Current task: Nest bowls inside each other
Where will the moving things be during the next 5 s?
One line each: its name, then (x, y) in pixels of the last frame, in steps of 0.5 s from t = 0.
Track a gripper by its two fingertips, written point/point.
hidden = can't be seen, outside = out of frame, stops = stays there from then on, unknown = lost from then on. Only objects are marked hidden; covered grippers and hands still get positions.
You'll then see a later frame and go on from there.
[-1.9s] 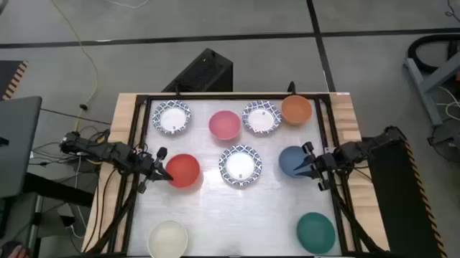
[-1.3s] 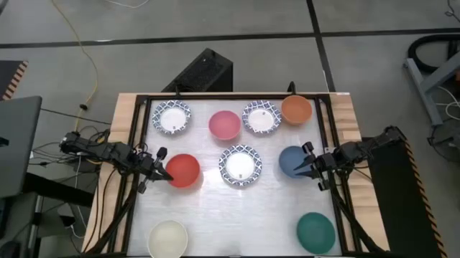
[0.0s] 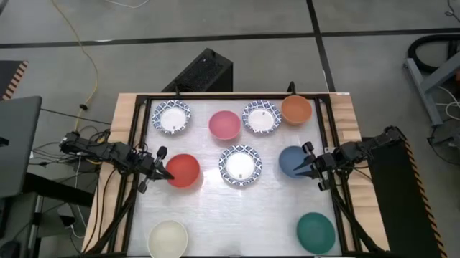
blue patterned plate: (172, 117) (172, 117) (172, 117) (172, 117) (172, 117) (172, 117) (172, 117) (172, 117) (171, 116) (173, 111) (177, 103)
robot's left gripper: (173, 179)/(173, 179) (172, 177)/(172, 177) (169, 170)/(169, 170) (172, 152)/(172, 152) (172, 146)/(172, 151) (171, 125)/(175, 132) (171, 129)/(174, 135) (175, 128)/(177, 135) (177, 127)/(179, 134) (177, 129)/(177, 129) (181, 122)/(181, 122)
robot's right gripper: (296, 175)/(293, 170) (295, 175)/(293, 170) (295, 176)/(293, 171) (297, 170)/(295, 165) (299, 147)/(298, 142) (290, 146)/(292, 135) (288, 148)/(290, 137) (287, 149)/(289, 138) (286, 150)/(288, 139) (286, 149)/(288, 139) (288, 133)/(292, 126)

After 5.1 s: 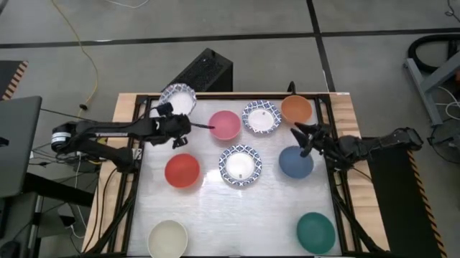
blue patterned plate: (178, 101) (195, 95) (210, 97) (216, 98) (216, 98) (218, 99) (220, 100) (224, 101) (234, 101) (250, 105) (261, 110)
robot's left gripper: (182, 118)/(182, 118) (197, 111)/(197, 111) (207, 114)/(207, 114) (212, 115)/(212, 115) (212, 114)/(212, 114) (213, 115)/(213, 115) (214, 115)/(214, 115) (218, 118)/(218, 119) (217, 114)/(219, 121) (213, 120)/(221, 130) (214, 130)/(218, 142)
robot's right gripper: (290, 129)/(294, 123) (283, 112)/(289, 108) (257, 103)/(263, 98) (236, 103)/(243, 96) (234, 97)/(243, 91) (237, 93)/(245, 87) (236, 99)/(243, 94) (238, 100)/(239, 100) (244, 95)/(245, 95) (266, 100)/(267, 100) (278, 108)/(278, 108)

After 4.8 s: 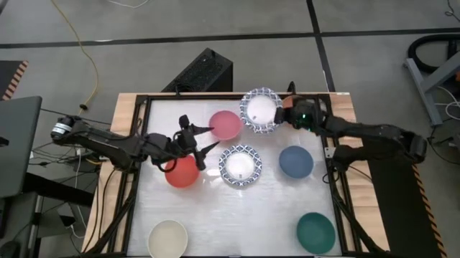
blue patterned plate: (240, 165) (240, 165) (240, 165) (240, 165) (240, 165) (240, 165) (240, 165) (241, 164) (241, 164) (254, 137) (264, 115)
robot's left gripper: (214, 128)/(219, 140) (214, 134)/(218, 146) (214, 134)/(218, 146) (214, 134)/(218, 147) (214, 140)/(217, 152) (214, 151)/(215, 164) stops
robot's right gripper: (277, 108)/(277, 108) (276, 110)/(276, 110) (274, 112)/(275, 112) (272, 111)/(280, 110) (266, 118)/(272, 116) (256, 146)/(261, 141) (252, 153)/(258, 148) (252, 158)/(259, 152) (252, 156)/(252, 156) (260, 138)/(260, 137) (282, 113)/(282, 113)

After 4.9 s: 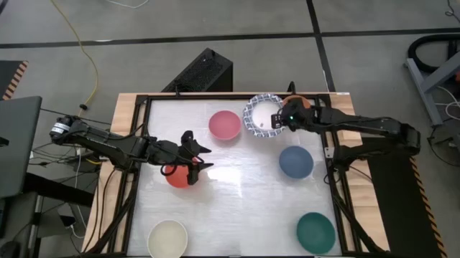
orange bowl: (296, 110) (296, 110) (296, 110) (296, 110) (296, 110) (296, 110) (296, 110) (296, 110) (299, 109) (302, 105) (280, 101)
robot's left gripper: (212, 151)/(214, 163) (212, 152)/(214, 164) (212, 152)/(214, 164) (212, 152)/(214, 164) (212, 152)/(214, 164) (211, 152)/(213, 164) (210, 153)/(212, 165) (206, 145)/(208, 157) (203, 143)/(205, 155) (201, 145)/(203, 156) (197, 142)/(198, 153)
robot's right gripper: (280, 114)/(281, 114) (274, 110)/(275, 110) (276, 111)/(276, 111) (275, 112)/(276, 112) (273, 111)/(279, 111) (272, 110)/(279, 109) (288, 118)/(294, 113) (288, 124)/(292, 117) (292, 123)/(295, 119) (294, 116)/(294, 116) (263, 115)/(263, 115)

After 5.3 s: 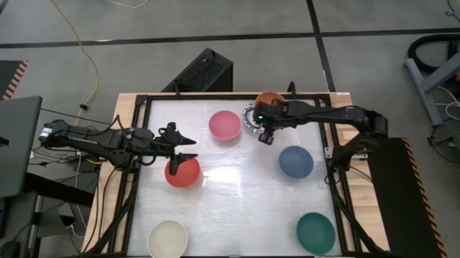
orange bowl: (270, 106) (263, 113) stops
blue bowl: (296, 162) (296, 162) (296, 162) (296, 162) (296, 162) (296, 162) (296, 162) (294, 161) (292, 158) (281, 147) (268, 133)
robot's left gripper: (196, 143)/(198, 154) (196, 144)/(197, 156) (196, 145)/(197, 156) (195, 145)/(197, 156) (196, 148)/(196, 160) (195, 151)/(195, 163) stops
robot's right gripper: (264, 123)/(264, 123) (260, 128)/(260, 128) (259, 129)/(260, 126) (258, 126)/(260, 122) (289, 150)/(292, 147) (305, 146)/(309, 144) (307, 152)/(315, 148) (303, 154)/(311, 150) (305, 153)/(305, 153) (292, 147)/(293, 147) (279, 126)/(280, 126)

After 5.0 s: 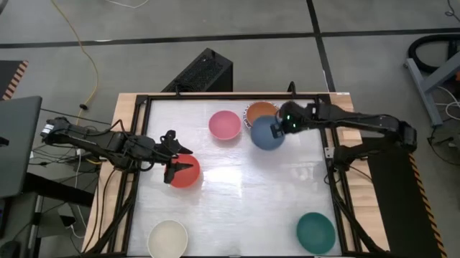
blue bowl: (268, 133) (263, 107) (266, 115) stops
robot's right gripper: (279, 126)/(280, 126) (274, 106)/(274, 106) (278, 112)/(279, 112) (276, 110)/(282, 110) (264, 108)/(267, 107) (264, 119)/(264, 119) (266, 122)/(267, 122) (267, 115)/(269, 114) (297, 156)/(299, 154) (317, 187)/(320, 183) (321, 205)/(326, 195)

